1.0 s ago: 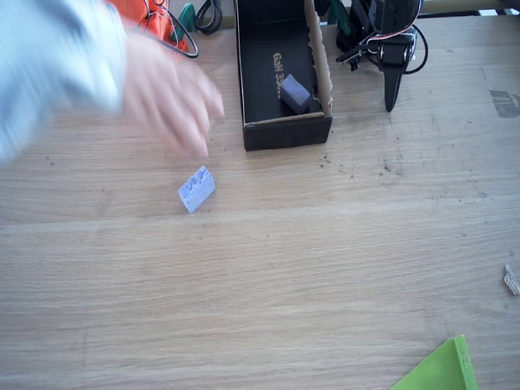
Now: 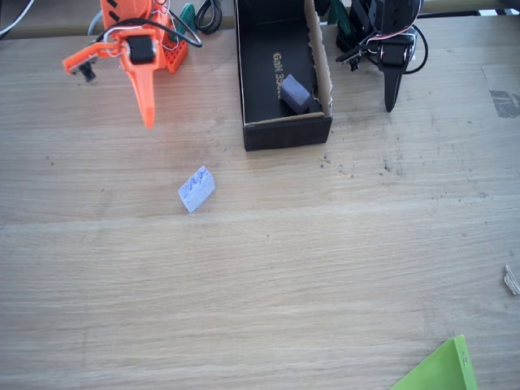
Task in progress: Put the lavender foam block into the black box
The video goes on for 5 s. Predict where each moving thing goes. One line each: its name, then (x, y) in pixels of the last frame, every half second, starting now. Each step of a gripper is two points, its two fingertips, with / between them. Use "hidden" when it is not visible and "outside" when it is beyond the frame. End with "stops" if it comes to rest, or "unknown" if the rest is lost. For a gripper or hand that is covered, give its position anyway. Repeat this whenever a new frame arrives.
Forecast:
lavender foam block: (197, 189) (197, 189) (197, 189) (197, 189) (197, 189) (197, 189) (197, 189) (197, 189) (197, 189) (190, 186) (187, 147)
left orange gripper: (149, 123)/(149, 128) (159, 124)/(161, 128) (169, 125)/(172, 128) (179, 126)/(183, 128) (181, 116)/(194, 122) (180, 120)/(205, 138) (178, 134)/(205, 157) (182, 152)/(207, 176) (185, 170)/(209, 194) (184, 178)/(199, 192) (180, 136)/(196, 153)

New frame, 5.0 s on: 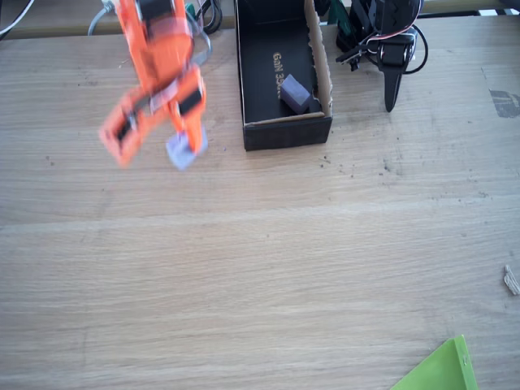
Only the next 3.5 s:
lavender foam block: (187, 147) (184, 75) (244, 34) (273, 7) (279, 61) stops
left orange gripper: (180, 136)/(196, 153) (177, 67)/(194, 82) (236, 31)/(255, 35) (265, 7)/(284, 6) (267, 5)/(294, 2) (263, 3)/(288, 2) (164, 56)/(169, 54) (134, 95)/(135, 98)

